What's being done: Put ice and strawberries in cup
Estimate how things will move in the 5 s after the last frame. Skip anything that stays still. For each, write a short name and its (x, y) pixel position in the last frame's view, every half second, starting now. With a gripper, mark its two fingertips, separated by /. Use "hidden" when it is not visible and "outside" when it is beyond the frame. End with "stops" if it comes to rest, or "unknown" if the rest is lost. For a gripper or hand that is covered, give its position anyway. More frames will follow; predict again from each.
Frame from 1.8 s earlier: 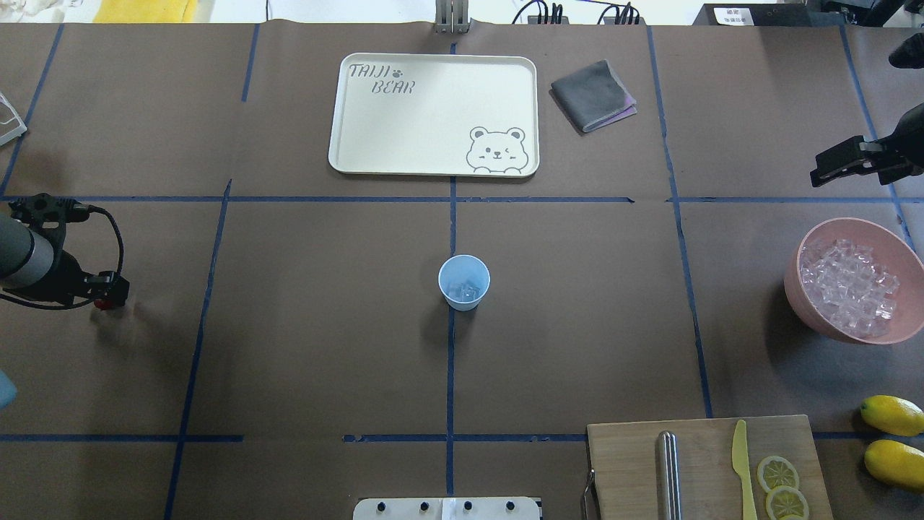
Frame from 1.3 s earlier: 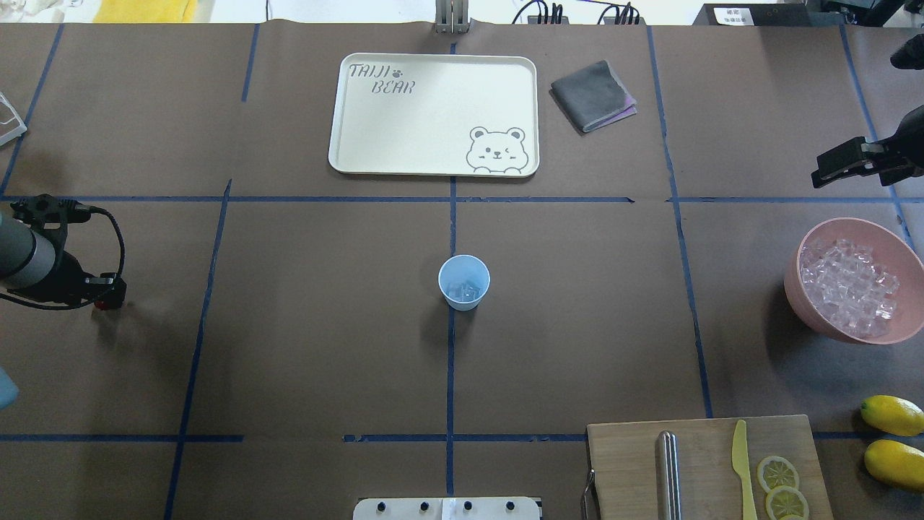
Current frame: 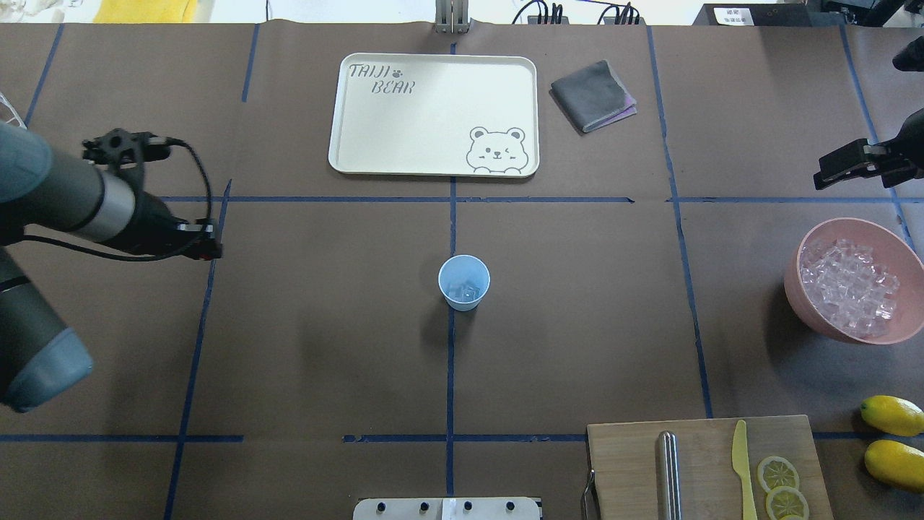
left gripper: (215, 256)/(204, 253) (317, 262)/(304, 260) (419, 268)/(405, 268) (461, 266)/(447, 266) (441, 255)/(427, 254) (422, 244)/(407, 241) (184, 239)/(173, 235) outside outside outside outside
right gripper: (816, 185)/(820, 168) (816, 185)/(821, 168) (817, 185)/(821, 168) (821, 183)/(825, 165) (827, 179)/(833, 161) (834, 175)/(840, 156) outside outside outside outside outside

